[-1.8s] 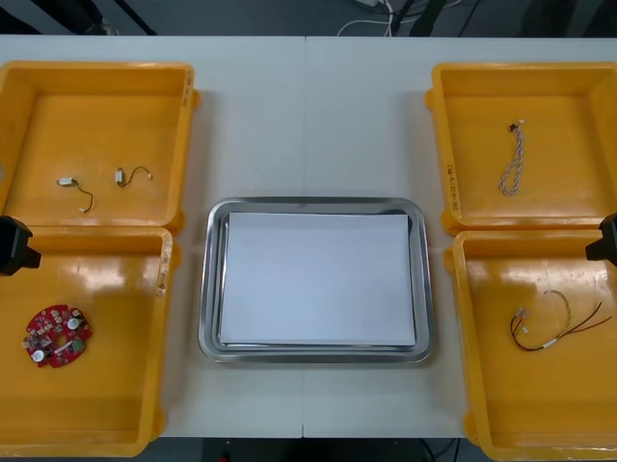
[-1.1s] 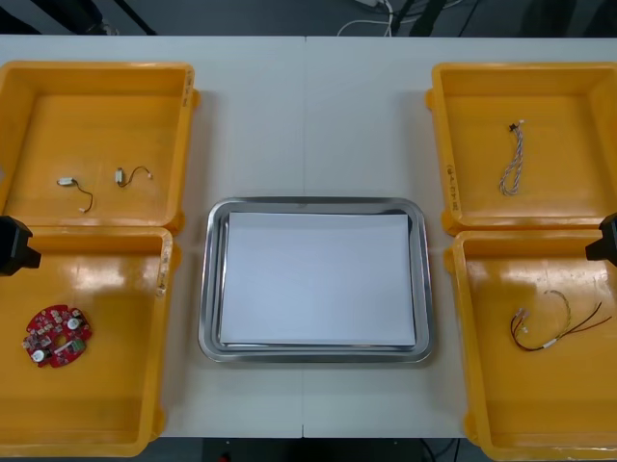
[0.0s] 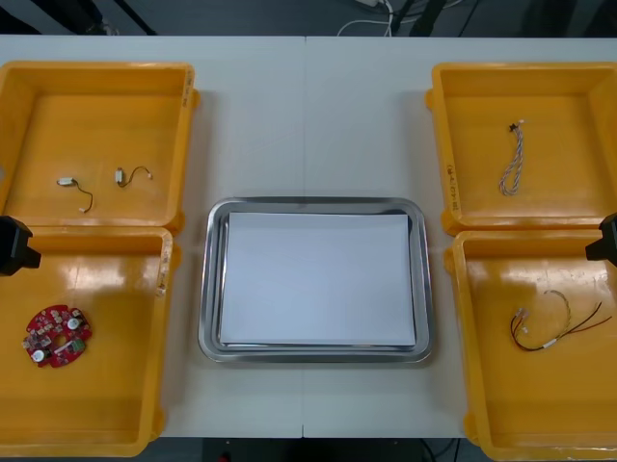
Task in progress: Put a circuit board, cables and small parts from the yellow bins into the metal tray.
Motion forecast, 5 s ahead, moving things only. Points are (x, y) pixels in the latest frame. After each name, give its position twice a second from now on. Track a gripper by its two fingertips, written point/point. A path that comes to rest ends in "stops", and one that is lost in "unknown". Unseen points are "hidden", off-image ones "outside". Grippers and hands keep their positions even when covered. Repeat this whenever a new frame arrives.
robot's left gripper: (39, 263)/(1, 264) (39, 263)/(1, 264) (39, 263)/(1, 264) (39, 263)/(1, 264) (39, 263)/(1, 264) (39, 263)/(1, 264) (39, 263)/(1, 264) (48, 277)/(11, 279) (49, 276)/(13, 279) (49, 278)/(11, 284) (61, 291)/(23, 304)
robot's right gripper: (586, 255)/outside (586, 255)/outside (586, 255)/outside (586, 255)/outside (586, 255)/outside (586, 255)/outside (586, 255)/outside (586, 255)/outside (584, 251)/outside (577, 264)/(609, 267) (580, 298)/(615, 306)

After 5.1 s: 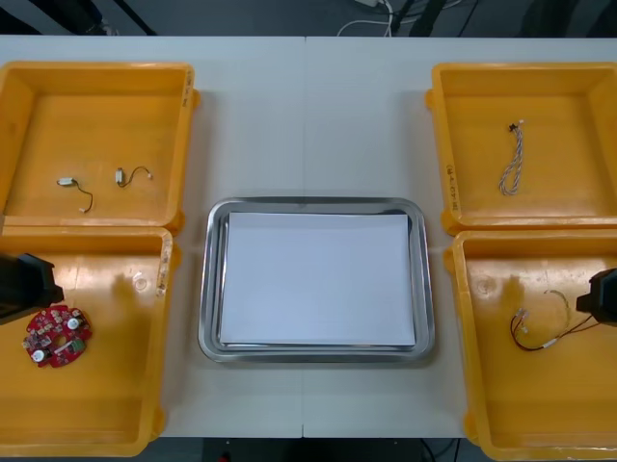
red, black and yellow wire harness: (557, 323) (557, 323) (557, 323) (557, 323) (557, 323) (557, 323) (554, 323) (573, 298) (576, 260) (580, 235) (588, 212)
robot's left gripper: (62, 297)/(25, 311) (75, 312)/(41, 328) (77, 317)/(45, 337) (90, 324)/(58, 343) (96, 322)/(66, 340) (102, 337)/(72, 355) (98, 335)/(68, 353) (97, 336)/(66, 353) (85, 343)/(82, 346) (85, 343)/(82, 345) (76, 351)/(73, 353)
robot's right gripper: (577, 306)/(611, 315) (550, 323)/(580, 338) (552, 328)/(579, 352) (535, 333)/(557, 359) (533, 331)/(554, 357) (530, 335)/(550, 359) (538, 345)/(538, 345) (571, 318)/(571, 318) (582, 265)/(583, 265) (581, 249)/(582, 249) (610, 222)/(611, 223)

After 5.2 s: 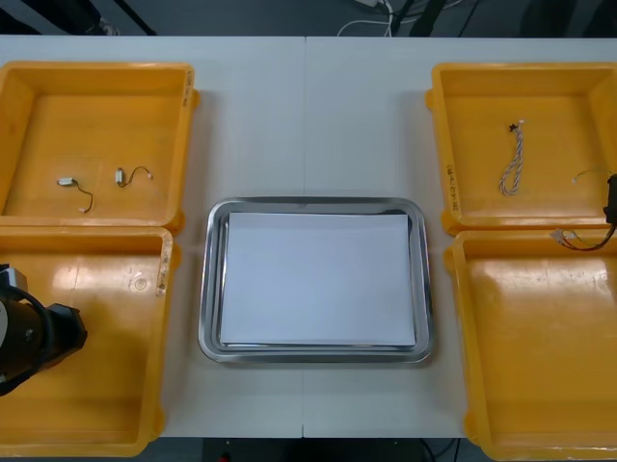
round red circuit board: hidden (48, 309) (69, 261) (124, 231) (178, 233) (209, 262) (227, 281) (245, 292) (256, 301) (258, 304) (259, 305)
red, black and yellow wire harness: (593, 201) (565, 199) (534, 207) (512, 222) (490, 245) (490, 244) (489, 241) (488, 238) (486, 234) stops
robot's left gripper: (69, 347)/(66, 349) (65, 318)/(61, 320) (84, 275)/(81, 276) (138, 249)/(135, 249) (187, 257)/(184, 256) (218, 286)/(214, 285) (235, 309)/(232, 307) (252, 309)/(249, 308) (261, 320)/(258, 319) (262, 324)/(259, 323) (275, 331)/(247, 318)
robot's right gripper: (608, 218)/(608, 218) (588, 218)/(588, 218) (549, 220)/(550, 220) (530, 234)/(531, 233) (512, 255)/(513, 255) (513, 254)/(513, 253) (513, 253)/(514, 252) (513, 250)/(513, 249) (510, 245)/(510, 245) stops

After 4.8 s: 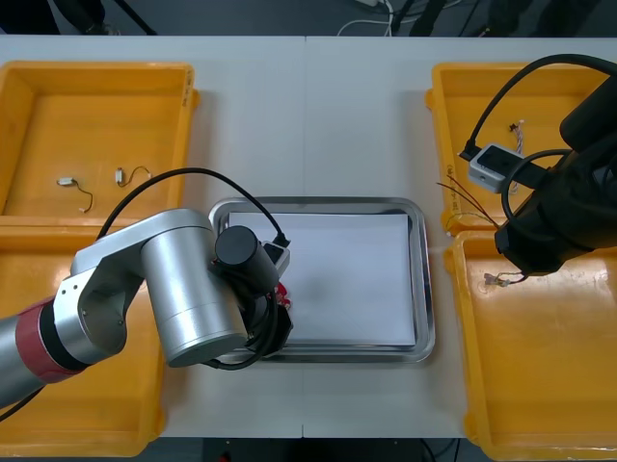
red, black and yellow wire harness: (487, 232) (487, 232) (465, 240) (407, 251) (373, 270) (365, 285) (363, 295) (362, 305) (354, 309) stops
robot's left gripper: (269, 328)/(252, 321) (276, 331)/(248, 318) (264, 304)/(233, 295) (240, 247)/(205, 244) (206, 214)/(173, 212) (166, 188)/(135, 185) (103, 175)/(68, 176) (76, 175)/(43, 173) (73, 163)/(41, 161) (67, 167)/(36, 166) (73, 178)/(43, 175)
robot's right gripper: (510, 243)/(511, 243) (510, 243)/(511, 243) (486, 250)/(486, 249) (434, 260)/(434, 259) (400, 270)/(401, 269) (394, 276)/(394, 275) (383, 286)/(383, 285) (383, 302)/(383, 301) (371, 309)/(371, 308) (373, 322)/(370, 290) (380, 324)/(377, 292)

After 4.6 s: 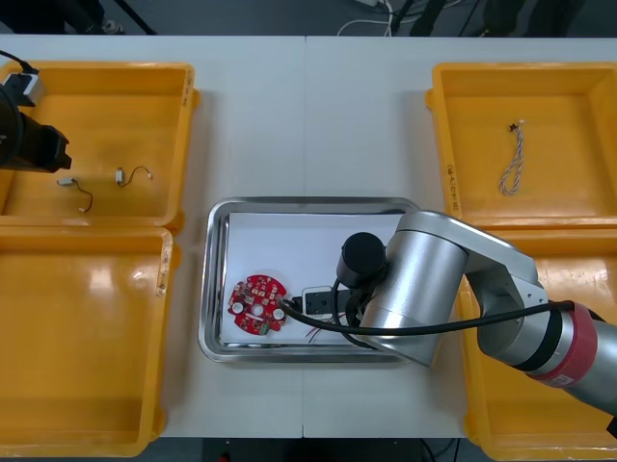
small white component with short lead: (75, 191) (76, 189) (77, 187) (77, 185) (75, 183) (75, 183) (72, 183) (63, 170) (120, 174) (177, 177) (229, 186)
robot's left gripper: (67, 166)/(37, 163) (73, 179)/(43, 177) (73, 182)/(44, 180) (81, 184)/(52, 183) (71, 184)/(64, 183) (71, 183)/(64, 183) (63, 180)/(56, 180) (53, 166)/(46, 165) (79, 142)/(71, 140) (165, 138)/(157, 137) (224, 178)/(216, 177)
robot's right gripper: (373, 322)/(370, 289) (384, 325)/(380, 292) (382, 284)/(381, 250) (414, 216)/(421, 182) (463, 161)/(482, 135) (502, 137)/(527, 117) (531, 144)/(560, 133) (538, 145)/(569, 143) (536, 135)/(568, 139) (511, 128)/(540, 135) (511, 136)/(539, 143)

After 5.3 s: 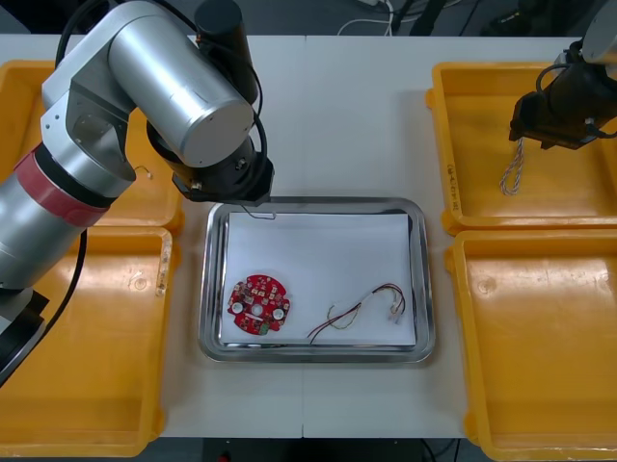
small white component with short lead: (250, 203) (262, 218) (270, 227) (271, 236) (272, 241) (274, 245) stops
twisted blue and white cable: (513, 160) (513, 160) (513, 160) (511, 160) (511, 159) (515, 154) (527, 148) (537, 126) (504, 99) (449, 145) (405, 192)
robot's left gripper: (240, 196)/(232, 195) (252, 210)/(245, 209) (262, 217)/(255, 216) (264, 229)/(257, 228) (262, 235)/(255, 234) (267, 239)/(246, 236) (274, 241)/(246, 237) (267, 239)/(236, 235) (249, 194)/(215, 192) (205, 157)/(171, 152) (149, 144)/(115, 140)
robot's right gripper: (511, 139)/(539, 146) (510, 150)/(537, 158) (498, 155)/(524, 163) (502, 153)/(520, 158) (509, 155)/(510, 155) (514, 144)/(514, 144) (528, 137)/(528, 137) (536, 116)/(537, 116) (499, 89)/(500, 89) (440, 127)/(440, 127) (398, 189)/(399, 189)

